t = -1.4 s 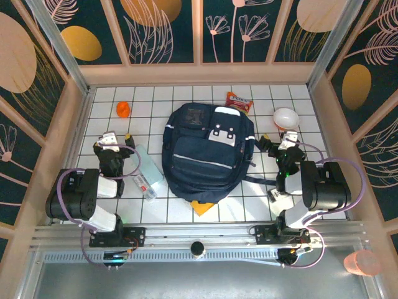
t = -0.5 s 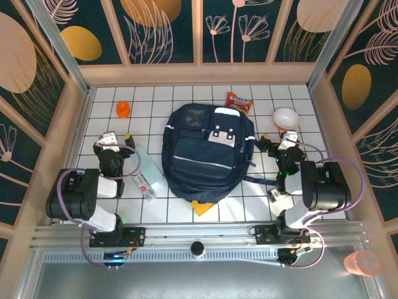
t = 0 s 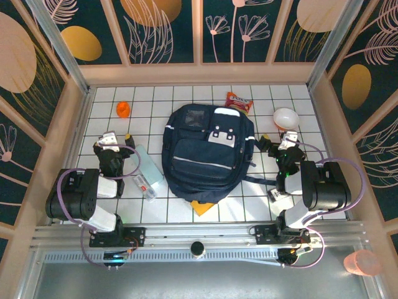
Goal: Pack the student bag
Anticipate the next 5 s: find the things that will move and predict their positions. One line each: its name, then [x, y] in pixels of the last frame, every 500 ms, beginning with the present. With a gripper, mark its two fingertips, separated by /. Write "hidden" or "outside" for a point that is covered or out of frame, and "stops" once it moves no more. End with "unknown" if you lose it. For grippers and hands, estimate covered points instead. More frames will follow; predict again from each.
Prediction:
navy blue backpack: [208, 153] [208, 153] [208, 153] [208, 153] [208, 153] [201, 147] [196, 144] [196, 144] [196, 144] [194, 139] [190, 137]
robot's left gripper: [103, 140]/[125, 135] [103, 140]/[125, 135] [104, 135]/[127, 132] [138, 113]/[153, 112] [163, 141]/[171, 141] [166, 137]/[172, 136] [165, 123]/[175, 124] [204, 145]/[206, 157] [212, 154]/[213, 169] [210, 151]/[213, 163] [201, 142]/[201, 142]
robot's right gripper: [266, 135]/[287, 137] [266, 135]/[287, 137] [266, 129]/[287, 131] [271, 91]/[290, 101] [232, 137]/[247, 149] [225, 137]/[234, 145] [228, 125]/[238, 133] [245, 118]/[253, 126] [246, 125]/[254, 132] [247, 132]/[256, 138] [246, 136]/[255, 139]

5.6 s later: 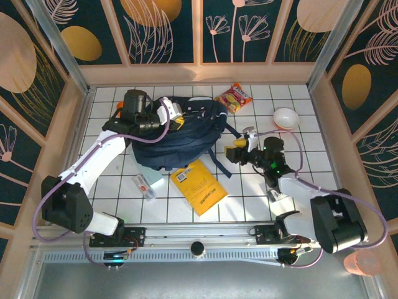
navy blue backpack: [178, 131] [178, 131] [178, 131] [180, 130] [184, 130] [191, 134] [193, 137] [195, 134] [198, 128] [202, 126] [204, 130]
red snack packet: [234, 98] [234, 98] [234, 98] [234, 98] [234, 98] [236, 98] [237, 98] [238, 97] [242, 96] [247, 94] [249, 94]
robot's left gripper: [182, 120]/[182, 120] [181, 118]/[181, 118] [179, 113]/[179, 113] [182, 110]/[182, 110] [197, 114]/[197, 114] [199, 109]/[210, 121] [197, 131]/[202, 150] [199, 136]/[199, 136] [199, 118]/[199, 118] [202, 117]/[202, 117] [200, 124]/[200, 124]
robot's right gripper: [225, 148]/[233, 143] [216, 142]/[224, 136] [218, 136]/[218, 136] [214, 140]/[214, 140] [207, 150]/[207, 150] [219, 154]/[219, 154] [223, 158]/[223, 158] [224, 154]/[224, 154] [218, 145]/[218, 145] [212, 148]/[212, 148] [227, 143]/[236, 149]

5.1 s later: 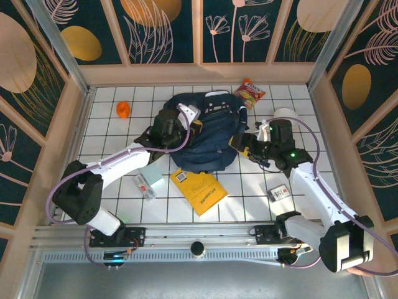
robot's left gripper: [200, 123]/[200, 123] [203, 126]/[203, 126] [203, 126]/[203, 126] [203, 126]/[203, 126] [187, 114]/[194, 125] [196, 142]/[198, 157] [201, 141]/[203, 152] [206, 147]/[206, 147] [205, 151]/[205, 151] [193, 148]/[193, 148] [186, 145]/[191, 156]
robot's right gripper: [229, 143]/[237, 150] [226, 132]/[232, 141] [229, 138]/[236, 152] [220, 133]/[221, 136] [212, 130]/[212, 131] [208, 130]/[208, 131] [207, 130]/[207, 131] [206, 130]/[207, 131] [212, 130]/[213, 132] [221, 127]/[221, 128] [221, 124]/[222, 125]

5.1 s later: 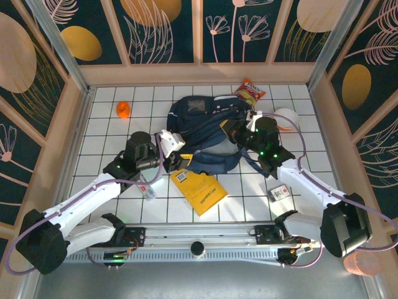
navy blue backpack: [208, 133] [208, 134] [208, 134] [208, 135] [208, 135] [208, 135] [208, 136] [206, 138] [205, 140] stops
robot's left gripper: [184, 144]/[191, 155] [183, 154]/[191, 160] [186, 152]/[193, 160] [193, 154]/[193, 154] [191, 151]/[197, 160] [196, 146]/[204, 161] [198, 150]/[200, 153] [202, 159]/[202, 159] [204, 159]/[204, 159] [202, 158]/[204, 163] [201, 155]/[205, 167]
robot's right gripper: [221, 125]/[222, 125] [219, 124]/[219, 125] [217, 124]/[218, 125] [218, 123]/[219, 124] [221, 123]/[222, 124] [221, 123]/[221, 124] [220, 124]/[221, 124] [216, 124]/[219, 128] [209, 133]/[211, 136] stops

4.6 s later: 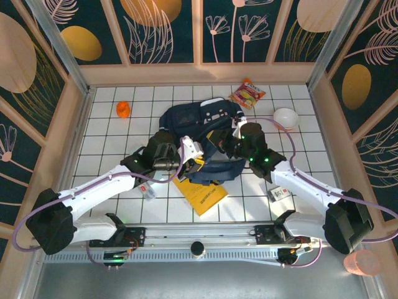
navy blue backpack: [203, 140] [203, 140] [203, 140] [203, 140] [203, 140] [204, 140] [205, 140] [206, 141] [207, 141] [209, 141] [211, 142]
robot's right gripper: [208, 136]/[208, 137] [208, 136]/[209, 137] [208, 136]/[209, 137] [209, 136]/[209, 137] [209, 136]/[209, 136] [211, 136]/[211, 137] [213, 137]/[213, 137] [214, 138]/[215, 138] [216, 138]/[217, 138] [221, 133]/[221, 134] [219, 130]/[220, 131]

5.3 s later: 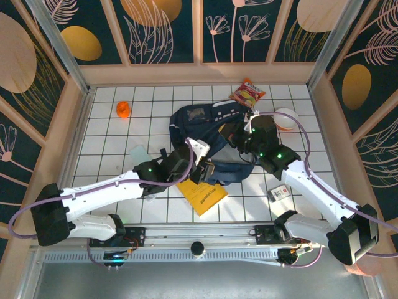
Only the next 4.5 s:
robot's left gripper: [201, 159]/[211, 165] [201, 161]/[201, 161] [202, 164]/[202, 164] [202, 163]/[204, 165] [202, 163]/[206, 169] [206, 164]/[208, 167] [204, 163]/[204, 163] [202, 160]/[204, 163] [202, 159]/[204, 164] [200, 155]/[203, 160]

